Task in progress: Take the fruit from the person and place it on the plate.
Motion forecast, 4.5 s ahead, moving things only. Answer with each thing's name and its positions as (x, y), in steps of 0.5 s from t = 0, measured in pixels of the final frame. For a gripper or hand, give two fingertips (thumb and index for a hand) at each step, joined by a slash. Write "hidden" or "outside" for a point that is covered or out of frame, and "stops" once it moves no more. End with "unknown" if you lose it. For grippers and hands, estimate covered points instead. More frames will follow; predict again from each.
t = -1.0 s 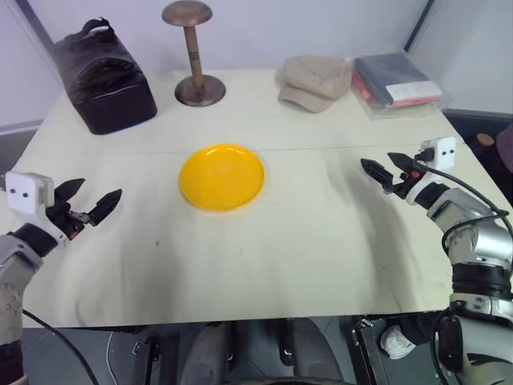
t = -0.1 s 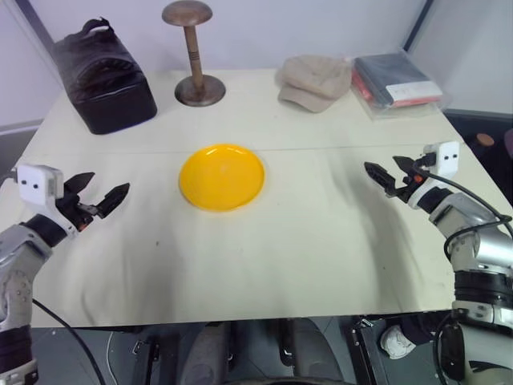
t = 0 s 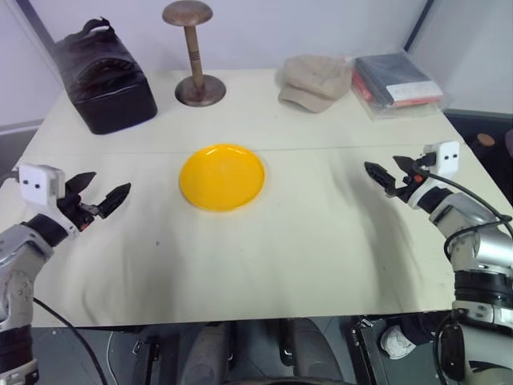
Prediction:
yellow pear: hidden hidden (425, 91) (373, 99) (365, 96) (371, 100) (371, 102) (374, 99) (296, 120) (248, 152)
left gripper: (96, 172)/(131, 183) (96, 172)/(131, 183) (96, 170)/(131, 181) (127, 148)/(155, 169) (163, 128)/(182, 156) (163, 139)/(183, 165) (162, 145)/(183, 169) (160, 144)/(183, 169) (143, 169)/(168, 190) (122, 177)/(154, 192)
right gripper: (365, 162)/(393, 156) (365, 162)/(393, 156) (366, 160)/(395, 156) (362, 166)/(390, 160) (366, 148)/(394, 140) (349, 132)/(376, 126) (343, 122)/(369, 116) (349, 117)/(366, 113) (278, 140)/(294, 134) (238, 170)/(252, 161)
human hand: outside outside (448, 83)/(407, 83) (397, 100)/(357, 90) (390, 95)/(346, 86) (398, 99)/(354, 94) (399, 103)/(354, 97) (400, 101)/(356, 97) (442, 112)/(423, 107) (497, 152)/(489, 154)

